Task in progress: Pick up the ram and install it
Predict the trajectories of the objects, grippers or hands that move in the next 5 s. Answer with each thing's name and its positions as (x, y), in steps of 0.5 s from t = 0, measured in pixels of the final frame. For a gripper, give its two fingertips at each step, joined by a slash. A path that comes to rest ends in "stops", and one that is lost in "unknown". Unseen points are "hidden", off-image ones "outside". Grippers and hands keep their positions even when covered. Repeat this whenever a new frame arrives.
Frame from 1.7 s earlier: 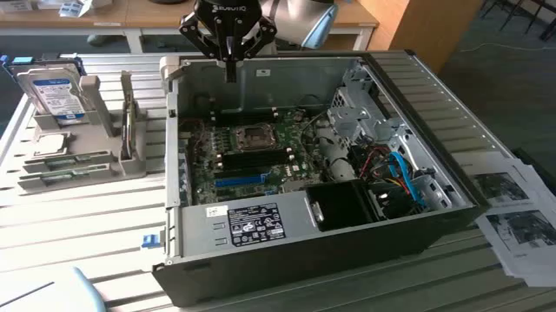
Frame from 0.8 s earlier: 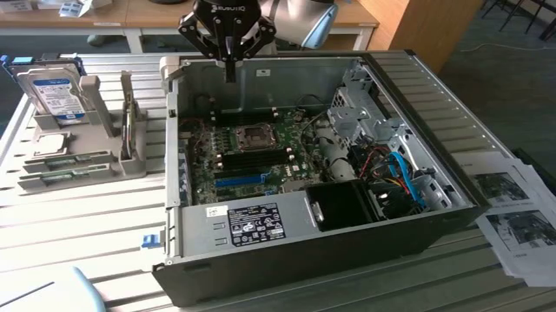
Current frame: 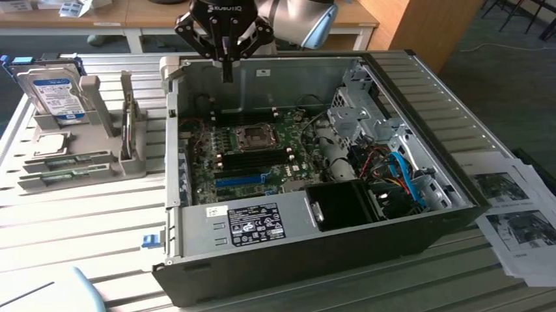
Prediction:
black robot gripper: (225, 81)/(230, 81) (223, 81)/(228, 81) (220, 82)/(225, 82) (217, 82)/(222, 82) (213, 82)/(219, 82) (209, 82)/(215, 82) (205, 82)/(210, 82) (201, 83)/(206, 83) (196, 83)/(201, 83) (190, 83)/(196, 83) (184, 84)/(190, 84)

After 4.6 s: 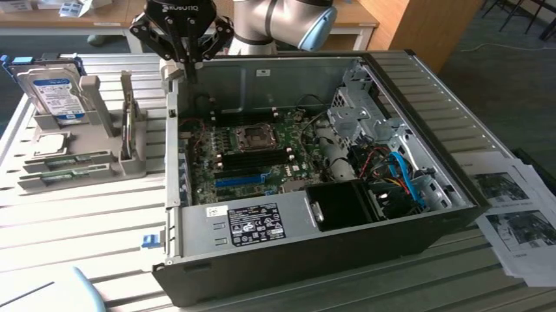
black robot gripper: (189, 83)/(195, 83) (183, 84)/(188, 84) (177, 84)/(182, 84) (171, 85)/(176, 85) (165, 85)/(170, 85) (158, 86)/(163, 86) (151, 86)/(157, 86) (145, 86)/(151, 86) (138, 86)/(144, 86) (131, 87)/(137, 86) (125, 87)/(131, 87)

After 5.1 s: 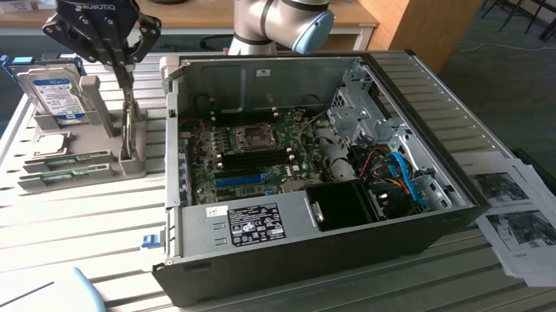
black robot gripper: (123, 88)/(129, 87) (115, 88)/(121, 87) (107, 88)/(113, 87) (99, 88)/(105, 87) (90, 88)/(96, 88) (83, 89)/(89, 89) (74, 90)/(80, 89) (68, 90)/(74, 89) (62, 90)/(68, 89) (55, 91)/(61, 90) (49, 91)/(55, 90)

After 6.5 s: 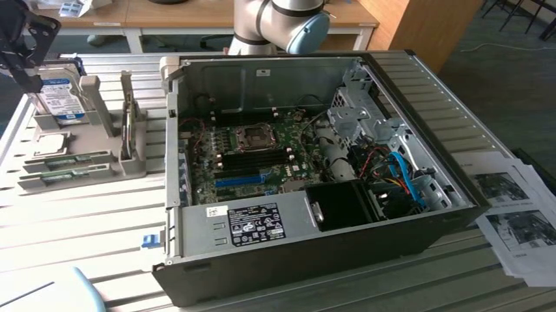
black robot gripper: (31, 93)/(37, 92) (25, 93)/(31, 92) (20, 93)/(26, 92) (14, 93)/(20, 93) (10, 94)/(16, 93) (8, 94)/(14, 93) (6, 93)/(13, 92) (8, 91)/(14, 90) (10, 88)/(16, 88) (12, 86)/(18, 85) (14, 84)/(20, 83)

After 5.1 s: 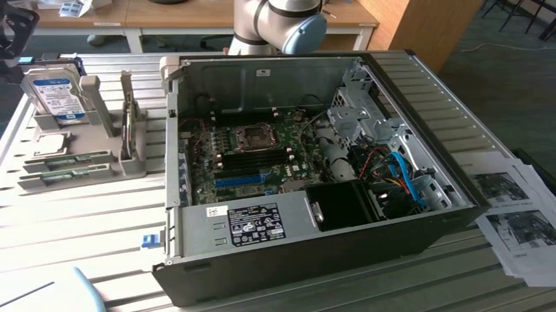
black robot gripper: (14, 83)/(20, 82) (16, 79)/(22, 79) (17, 77)/(24, 76) (19, 75)/(25, 74) stops

